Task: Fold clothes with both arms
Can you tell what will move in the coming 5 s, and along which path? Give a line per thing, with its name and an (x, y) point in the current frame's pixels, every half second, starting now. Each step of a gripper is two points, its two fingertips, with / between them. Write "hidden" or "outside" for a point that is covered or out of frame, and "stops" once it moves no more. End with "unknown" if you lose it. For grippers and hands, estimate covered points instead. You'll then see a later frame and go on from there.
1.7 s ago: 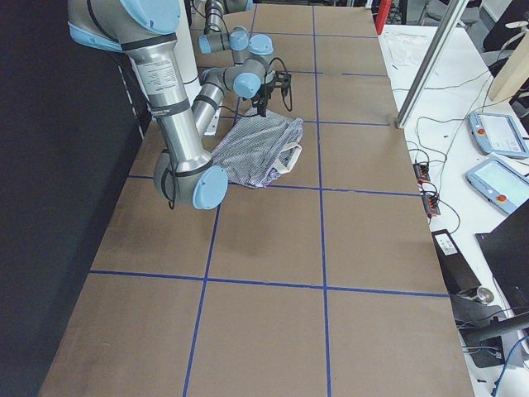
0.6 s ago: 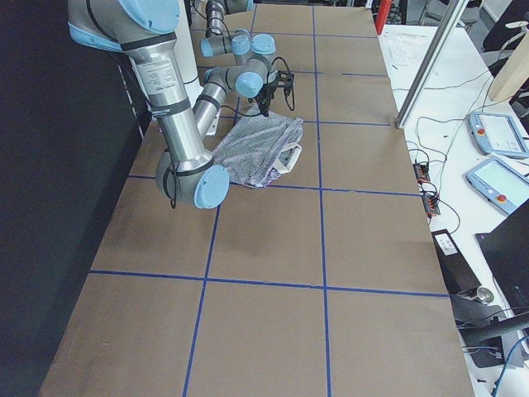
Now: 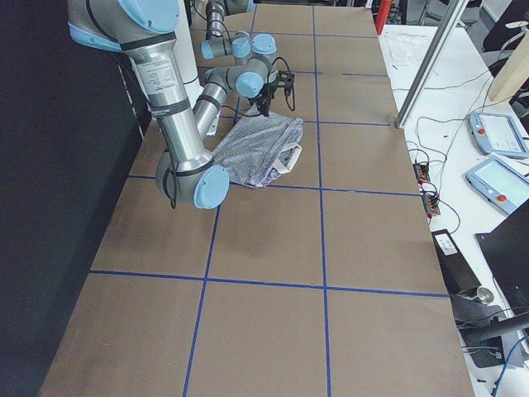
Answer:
striped shirt: (259, 148) (262, 145) (265, 141) (278, 133) (294, 122) (306, 115) stops
robot's left gripper: (253, 106)/(260, 111) (256, 108)/(257, 108) (272, 101)/(272, 101) (304, 92)/(305, 92) (339, 90)/(339, 90) (348, 91)/(350, 93) (347, 80)/(353, 88) (328, 66)/(333, 74) (318, 58)/(321, 66) stops
robot's right gripper: (272, 99)/(267, 116) (272, 99)/(267, 116) (272, 99)/(267, 116) (275, 100)/(269, 116) (275, 103)/(270, 120) (275, 104)/(270, 120) (277, 104)/(272, 120) (273, 108)/(272, 123) (270, 107)/(270, 120) (266, 103)/(273, 113) (259, 108)/(268, 115)

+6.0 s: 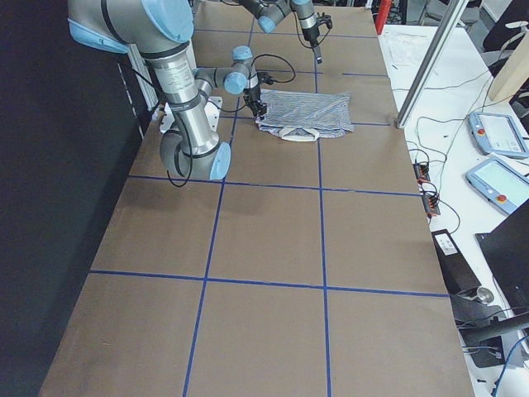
robot's right gripper: (256, 116)/(262, 120) (258, 115)/(264, 118) (257, 115)/(263, 118) (260, 117)/(261, 117) (265, 117)/(266, 117) (269, 122)/(269, 122) (261, 128)/(262, 128) (250, 133)/(250, 133) (248, 130)/(248, 134) (266, 117)/(267, 130) (274, 117)/(276, 128)

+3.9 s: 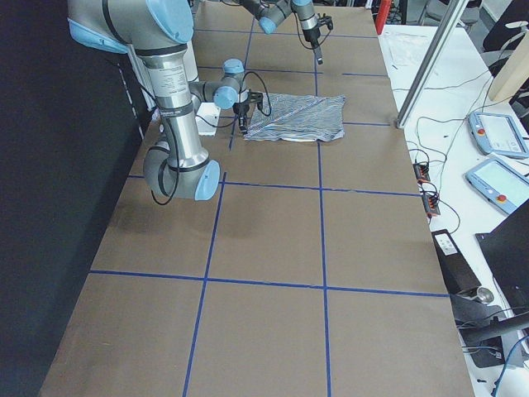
robot's right gripper: (246, 131)/(246, 134) (262, 120)/(262, 131) (274, 117)/(275, 128) (273, 122)/(273, 127) (271, 124)/(272, 128) (271, 126)/(271, 128) (271, 127)/(271, 127) (269, 134)/(269, 134) (269, 137)/(270, 142) (287, 124)/(288, 136) (296, 111)/(297, 125)

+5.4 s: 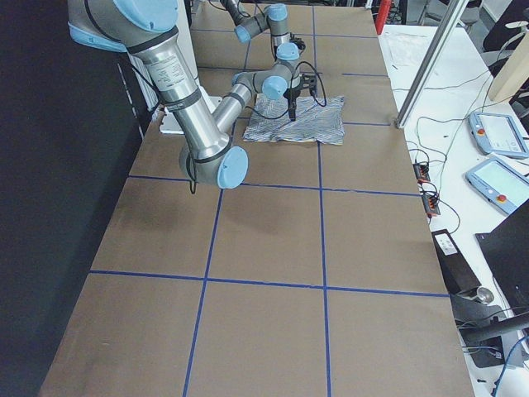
robot's left gripper: (283, 79)/(291, 84) (271, 86)/(279, 92) (261, 90)/(270, 97) (258, 91)/(266, 99) (258, 92)/(266, 99) (258, 93)/(265, 99) (261, 96)/(261, 96) (255, 86)/(255, 87) (250, 85)/(250, 85) stops
robot's right gripper: (293, 106)/(293, 121) (293, 104)/(292, 119) (293, 103)/(292, 118) (293, 103)/(292, 118) (293, 101)/(292, 117) (292, 102)/(291, 117) (292, 103)/(291, 119) (288, 104)/(285, 119) (275, 108)/(267, 123) (266, 112)/(254, 124) (255, 116)/(241, 126)

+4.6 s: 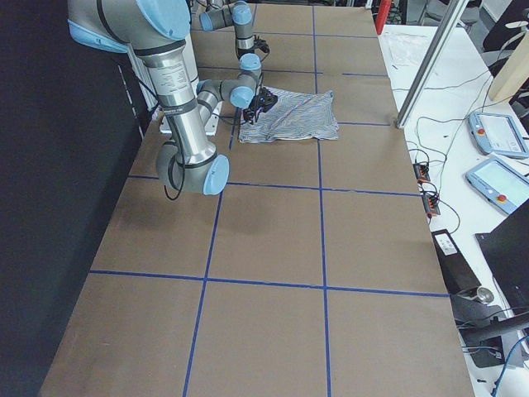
striped shirt: (288, 116) (288, 116) (288, 115) (288, 115) (287, 115) (286, 115) (285, 115) (283, 114) (281, 113) stops
robot's left gripper: (250, 85)/(250, 85) (250, 85)/(250, 86) (249, 86)/(250, 86) (250, 85)/(250, 86) (250, 85)/(250, 86) (250, 85)/(250, 86) (250, 85)/(250, 86) (249, 85)/(250, 86) (245, 82)/(245, 82) (231, 81)/(231, 81) (248, 72)/(248, 72)
robot's right gripper: (265, 112)/(252, 124) (254, 116)/(240, 126) (253, 120)/(239, 129) (255, 123)/(241, 132) (255, 125)/(241, 134) (253, 128)/(242, 135) (247, 131)/(246, 132) (248, 129)/(247, 129) (245, 121)/(244, 121) (234, 114)/(234, 114) (252, 111)/(251, 112)

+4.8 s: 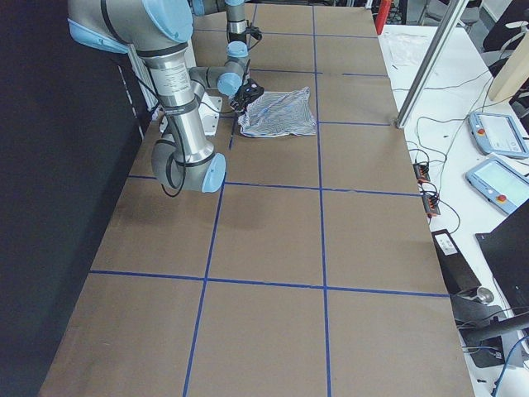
striped shirt: (275, 112) (282, 112) (288, 113) (295, 113) (297, 113) stops
robot's left gripper: (240, 76)/(240, 76) (266, 69)/(266, 69) (283, 76)/(284, 76) (303, 81)/(303, 81) (326, 78)/(334, 81) (323, 75)/(334, 79) (323, 68)/(334, 71) (324, 62)/(335, 65) (324, 62)/(334, 65) (326, 60)/(336, 63) (331, 39)/(338, 43)
robot's right gripper: (244, 113)/(243, 113) (275, 105)/(274, 106) (298, 106)/(297, 107) (312, 113)/(311, 113) (338, 110)/(333, 121) (341, 108)/(336, 122) (322, 107)/(317, 119) (314, 116)/(309, 126) (322, 128)/(321, 137) (348, 135)/(349, 146) (360, 153)/(364, 167)

